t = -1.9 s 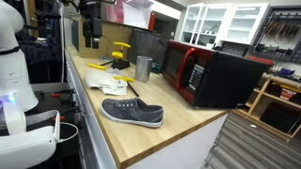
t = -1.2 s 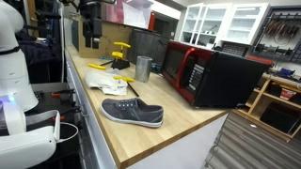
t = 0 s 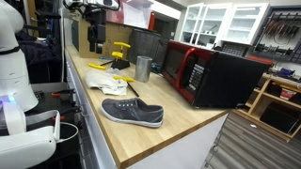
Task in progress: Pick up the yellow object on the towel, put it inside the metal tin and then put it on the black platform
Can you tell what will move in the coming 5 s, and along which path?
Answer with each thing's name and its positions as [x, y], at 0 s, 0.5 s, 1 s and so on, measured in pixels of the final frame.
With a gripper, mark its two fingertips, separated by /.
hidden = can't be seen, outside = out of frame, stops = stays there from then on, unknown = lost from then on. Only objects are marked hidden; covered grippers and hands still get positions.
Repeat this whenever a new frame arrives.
gripper: [100, 54]/[93, 52] [108, 64]/[102, 61] [114, 72]/[111, 68] [123, 73]/[123, 69] [125, 71]/[127, 68] [126, 71]/[125, 68] [130, 75]/[126, 72] [131, 77]/[127, 74] [131, 78]/[127, 74] [132, 81]/[128, 77] [132, 83]/[129, 79]

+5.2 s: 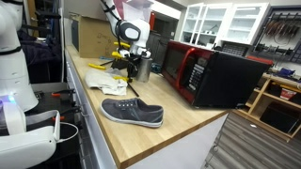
yellow T-handle hex key: [127, 83] [127, 83] [127, 83] [128, 80] [133, 69] [141, 56] [145, 45] [147, 38] [146, 37] [146, 41] [149, 39]
gripper: [130, 82]/[129, 80] [130, 81]/[129, 80] [131, 81]/[130, 79] [132, 78]/[132, 76] [139, 65]/[138, 64] [146, 52]/[145, 51] [152, 41]/[152, 39] [154, 31]/[153, 29] [151, 28]/[151, 25] [151, 38]/[151, 35] [155, 35]/[154, 32]

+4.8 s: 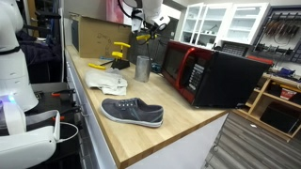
yellow T-handle hex key: [148, 43] [150, 33] [149, 30] [146, 33] [144, 35] [142, 39] [141, 46] [142, 50] [143, 58] stops
gripper: [153, 39]/[152, 36] [155, 27]/[155, 24] [154, 24]/[153, 20] [151, 28]/[151, 25] [150, 30]/[150, 26] [149, 32]/[149, 28] [148, 41]/[148, 38] [149, 46]/[149, 43] [148, 56]/[149, 51] [145, 62]/[147, 51] [142, 59]/[143, 50]

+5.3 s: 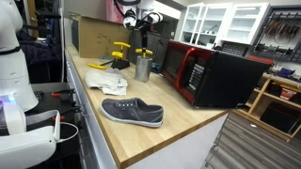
gripper: [144, 52]/[143, 45] [144, 46]/[141, 40] [145, 50]/[142, 44] [147, 50]/[142, 46] [147, 52]/[141, 48] [145, 54]/[139, 52] [143, 54]/[141, 54] [144, 54]/[142, 54] [148, 53]/[142, 53] [146, 53]/[144, 53] [147, 52]/[145, 52]

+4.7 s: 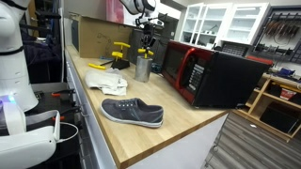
yellow T-handle hex key: [145, 59] [146, 54] [147, 44] [148, 35] [147, 28] [145, 25] [144, 29] [145, 30] [142, 31] [137, 32] [132, 33]
gripper: [146, 53]/[144, 53] [147, 48]/[146, 48] [147, 38]/[145, 38] [148, 29]/[146, 29] [147, 22]/[145, 22] [145, 19]/[143, 18] [144, 23]/[143, 22] [145, 25]/[144, 24] [141, 27]/[141, 26] [137, 27]/[137, 26] [131, 27]/[130, 26]

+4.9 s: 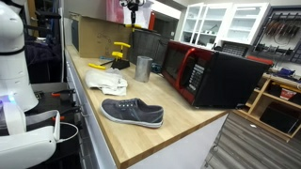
yellow T-handle hex key: [133, 32] [128, 34] [125, 36] [124, 37] [123, 38] [122, 39] [123, 41] [124, 42] stops
gripper: [133, 27]/[132, 26] [127, 27]/[127, 26] [126, 31]/[126, 30] [124, 32]/[124, 31] [123, 33]/[123, 32] [123, 34]/[123, 33] [124, 35]/[124, 35] [125, 36]/[125, 36] stops

